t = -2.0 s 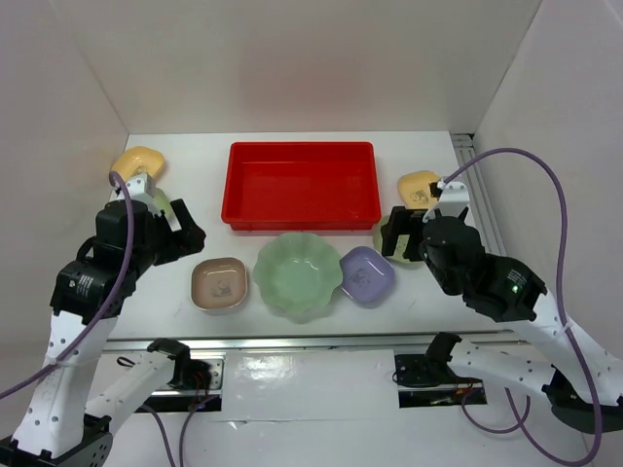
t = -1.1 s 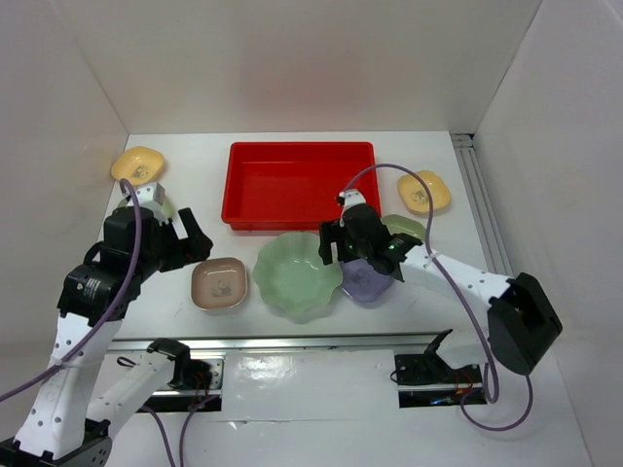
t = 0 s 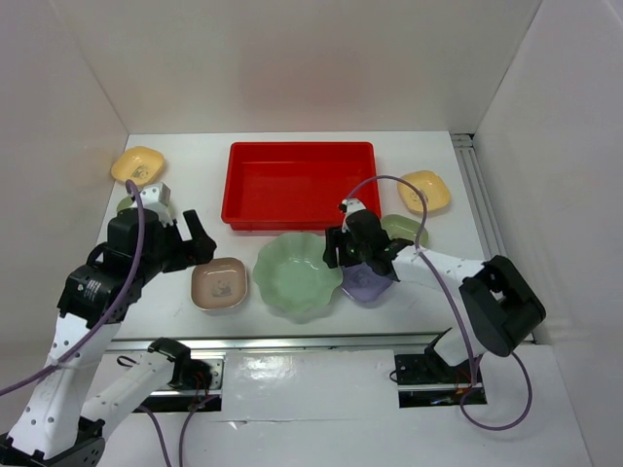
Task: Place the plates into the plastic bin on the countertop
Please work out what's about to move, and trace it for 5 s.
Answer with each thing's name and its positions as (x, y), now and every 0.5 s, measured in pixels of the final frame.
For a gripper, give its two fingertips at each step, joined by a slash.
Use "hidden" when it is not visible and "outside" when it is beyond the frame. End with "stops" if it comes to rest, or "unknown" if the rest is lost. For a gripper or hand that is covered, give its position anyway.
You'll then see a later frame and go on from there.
large green scalloped plate: (298, 273) (295, 275) (293, 269) (293, 247) (296, 168) (303, 171) (300, 175) (302, 177) stops
robot's left gripper: (179, 249)/(214, 243) (179, 249)/(215, 243) (178, 248)/(214, 242) (178, 248)/(215, 242) (183, 252)/(218, 246) (187, 256)/(222, 251) (188, 256)/(223, 251) (188, 256)/(223, 251) (188, 255)/(223, 250) (180, 256)/(214, 247) (143, 275)/(174, 252)
robot's right gripper: (324, 258)/(343, 254) (328, 259)/(332, 258) (315, 249)/(315, 249) (322, 222)/(322, 222) (336, 143)/(336, 143) (336, 159)/(336, 159) (332, 162)/(333, 163) (320, 157)/(341, 168) (311, 131)/(337, 139) (259, 214)/(288, 207) (239, 275)/(267, 261)

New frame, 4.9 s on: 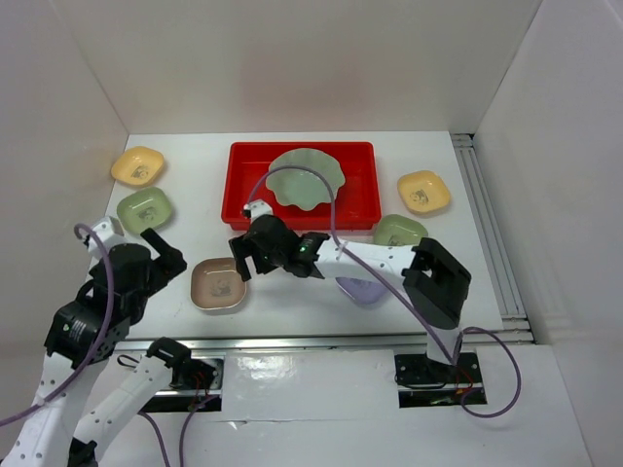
brown square plate: (219, 283) (223, 283) (222, 283) (250, 194) (297, 136) (306, 165) (305, 183) stops
robot's left gripper: (147, 273)/(179, 251) (141, 276)/(171, 253) (140, 276)/(171, 252) (142, 274)/(173, 251) (193, 257)/(227, 250) (215, 261)/(245, 257) (243, 275)/(267, 270) (281, 276)/(302, 273) (315, 271)/(336, 270) (333, 272)/(344, 272) (338, 268)/(338, 268)
robot's right gripper: (239, 269)/(267, 256) (247, 282)/(258, 277) (249, 277)/(249, 277) (257, 217)/(257, 217) (324, 138)/(324, 138) (329, 172)/(329, 172) (314, 170)/(336, 172) (317, 141)/(347, 143) (341, 148)/(375, 150) (340, 164)/(373, 165) (345, 160)/(379, 161)

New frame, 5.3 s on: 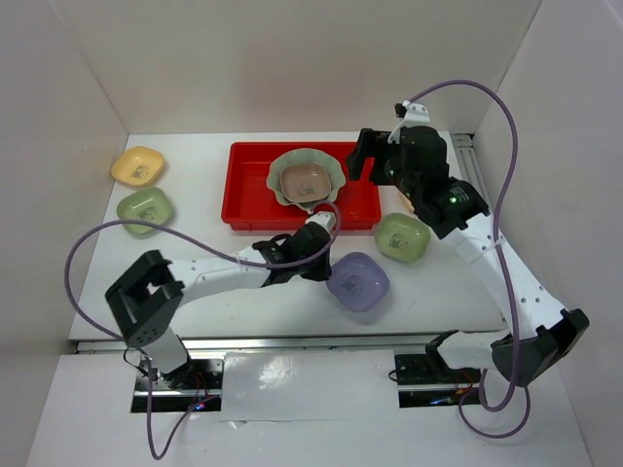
purple square plate: (358, 282) (329, 220) (304, 169) (305, 176) (306, 182) stops
green square plate: (402, 237) (402, 237) (402, 237) (402, 237) (402, 237) (402, 237) (402, 237) (402, 237) (406, 225) (413, 199) (337, 168)
robot's left gripper: (329, 271)/(329, 271) (297, 208)/(298, 207) (276, 177)/(277, 177) (280, 177)/(281, 177) (274, 187)/(298, 170) (264, 169)/(295, 154) (243, 227)/(275, 217) (224, 218)/(258, 209) (218, 222)/(253, 213) (210, 220)/(245, 209) (190, 196)/(222, 180)
robot's right gripper: (347, 159)/(381, 160) (377, 145)/(413, 150) (392, 142)/(427, 149) (388, 148)/(423, 154) (385, 150)/(421, 155) (398, 215)/(430, 226) (408, 228)/(434, 241) (416, 241)/(426, 247) (421, 247)/(421, 247) (438, 217)/(438, 217) (344, 159)/(344, 159)

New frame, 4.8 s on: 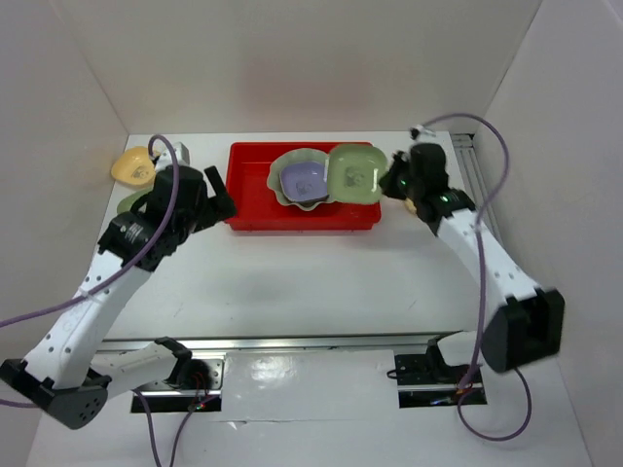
green square plate: (356, 173) (309, 160) (306, 177) stops
green square plate: (145, 210) (145, 210) (145, 210) (145, 210) (145, 210) (145, 210) (157, 205) (196, 187) (214, 137) (284, 153) (301, 164)
robot's left gripper: (197, 214)/(232, 200) (160, 193)/(185, 171) (147, 213)/(167, 189) (117, 236)/(135, 209) (122, 245)/(140, 220) (128, 249)/(143, 228) (133, 240)/(138, 233) (173, 203)/(173, 203) (198, 153)/(198, 153) (268, 173)/(268, 173) (281, 183)/(281, 183)
robot's right gripper: (381, 181)/(381, 181) (330, 160)/(330, 160) (325, 170)/(334, 169) (317, 166)/(341, 164) (308, 150)/(335, 141) (315, 155)/(342, 145) (316, 152)/(344, 143) (314, 149)/(343, 142) (335, 149)/(366, 144) (351, 154)/(383, 152) (362, 157)/(395, 157)

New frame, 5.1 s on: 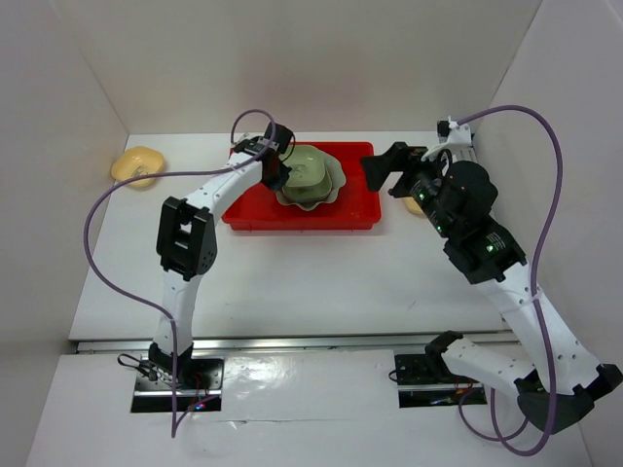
yellow square plate: (423, 192) (423, 192) (423, 192) (423, 192) (418, 191) (406, 183) (405, 159) (375, 147) (337, 160) (310, 171) (306, 178)
robot's left gripper: (281, 186)/(281, 185) (284, 190)/(298, 174) (255, 164)/(283, 145) (224, 213)/(254, 199) (196, 212)/(229, 199) (178, 215)/(210, 199) (176, 223)/(207, 207) stops
robot's right gripper: (363, 157)/(397, 157) (365, 156)/(400, 157) (423, 186)/(449, 204) (433, 195)/(452, 214) (429, 199)/(443, 211) (424, 197)/(424, 197) (444, 170)/(444, 170) (403, 133)/(403, 133) (331, 136)/(331, 136) (327, 160)/(328, 160) (299, 143)/(321, 138)

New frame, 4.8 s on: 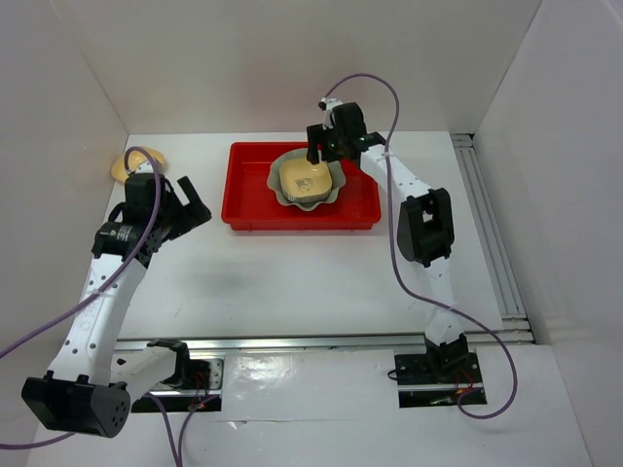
yellow square plate: (138, 166) (138, 166) (138, 166) (138, 166) (138, 166) (138, 166) (146, 164) (168, 144) (197, 103) (260, 140) (295, 158)
robot's left gripper: (177, 227)/(208, 211) (171, 225)/(197, 205) (152, 182)/(168, 156) (144, 184)/(153, 157) (138, 195)/(143, 169) (137, 196)/(141, 175) (142, 188)/(142, 188) (177, 179)/(177, 179) (176, 121)/(176, 121) (248, 163)/(248, 163) (273, 176)/(273, 176)
robot's right gripper: (307, 158)/(327, 153) (303, 137)/(335, 130) (294, 236)/(323, 220) (295, 268)/(321, 249) (297, 270)/(324, 252) (298, 268)/(326, 250) (299, 267)/(327, 250) (299, 261)/(328, 244) (317, 246)/(351, 235) (333, 226)/(369, 221) (333, 228)/(370, 224)

